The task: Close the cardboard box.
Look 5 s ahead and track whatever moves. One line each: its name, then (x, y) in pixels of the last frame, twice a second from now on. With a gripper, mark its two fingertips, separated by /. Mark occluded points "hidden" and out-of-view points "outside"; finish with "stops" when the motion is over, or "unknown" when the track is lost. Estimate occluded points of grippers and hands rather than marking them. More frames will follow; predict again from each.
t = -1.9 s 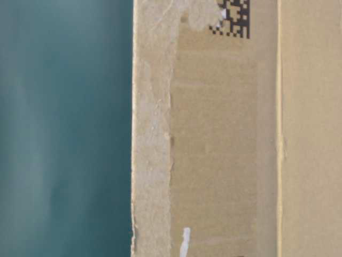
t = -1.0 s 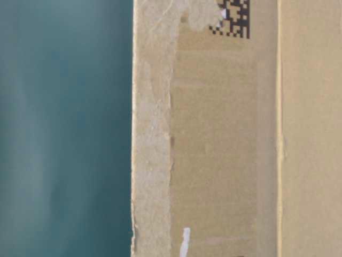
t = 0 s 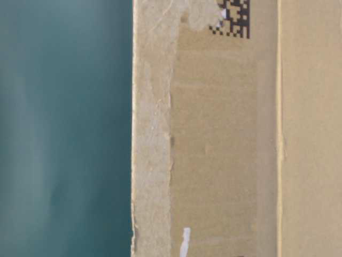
cardboard box: (237, 128) (237, 128) (237, 128) (237, 128) (237, 128) (237, 128) (237, 128) (237, 128) (237, 128) (243, 128) (255, 130)
left gripper: outside outside outside (179, 155)/(179, 155) (198, 135)/(198, 135) (214, 118)/(214, 118) (215, 118)/(215, 118) (218, 120)/(218, 120) (219, 120)/(219, 120) (219, 120)/(219, 120) (213, 117)/(217, 118)
right gripper: outside (160, 54)/(160, 54) (205, 83)/(205, 83) (206, 83)/(206, 83) (206, 83)/(206, 83) (200, 80)/(200, 80) (138, 56)/(142, 55) outside outside (177, 22)/(187, 19) (217, 36)/(226, 33)

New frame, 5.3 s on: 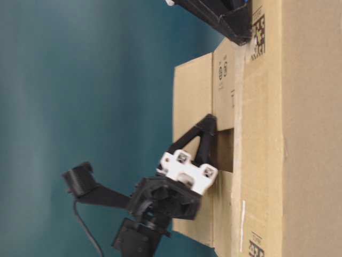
cardboard box: (262, 131) (257, 133) (256, 133) (256, 133) (258, 132) (259, 132) (269, 130) (278, 128) stops
left gripper: (210, 115)/(215, 117) (121, 110)/(128, 114) (143, 124)/(147, 128) (165, 139)/(167, 143) (174, 147)/(175, 152) (174, 152)/(175, 157) (199, 161)/(201, 166) (225, 171)/(228, 176) (225, 177)/(230, 182) (211, 195)/(218, 200) (215, 216)/(223, 221)
right gripper: (240, 45)/(249, 41) (240, 47)/(249, 43) (240, 47)/(249, 43) (240, 47)/(249, 43) (239, 47)/(248, 43) (238, 49)/(247, 44) (235, 50)/(244, 46) (228, 55)/(237, 51) (225, 59)/(234, 54) stops

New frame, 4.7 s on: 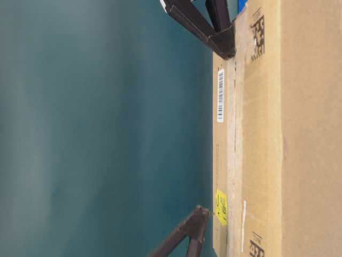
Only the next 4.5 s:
left gripper: (200, 206)/(209, 211) (225, 223)/(233, 228) (226, 225)/(234, 229) stops

